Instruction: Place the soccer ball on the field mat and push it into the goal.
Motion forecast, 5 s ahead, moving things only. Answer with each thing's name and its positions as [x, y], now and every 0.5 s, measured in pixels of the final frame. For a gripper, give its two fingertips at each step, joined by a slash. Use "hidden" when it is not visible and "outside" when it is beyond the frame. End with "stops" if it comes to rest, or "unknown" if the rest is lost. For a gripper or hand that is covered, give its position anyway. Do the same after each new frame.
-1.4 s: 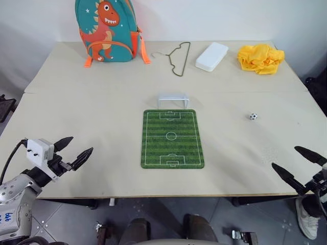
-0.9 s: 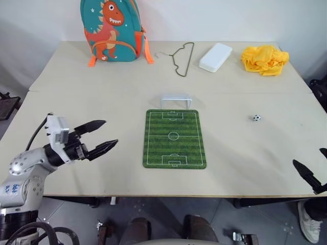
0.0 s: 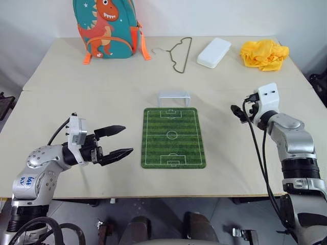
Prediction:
small soccer ball: hidden hidden hidden hidden [176, 155] [172, 156] [169, 156] stops
left gripper: [126, 128]/[133, 149] [127, 128]/[134, 149] [128, 125]/[135, 147] [126, 130]/[133, 152] [124, 146]/[129, 170] stops
right gripper: [231, 106]/[251, 106] [237, 111]/[256, 111] [241, 112]/[255, 112] [231, 102]/[238, 98] [170, 161]/[169, 152] [166, 161]/[166, 152] [164, 166]/[163, 150] [163, 164]/[161, 146] [189, 157]/[188, 146] [181, 169]/[181, 164] [163, 170]/[163, 168]

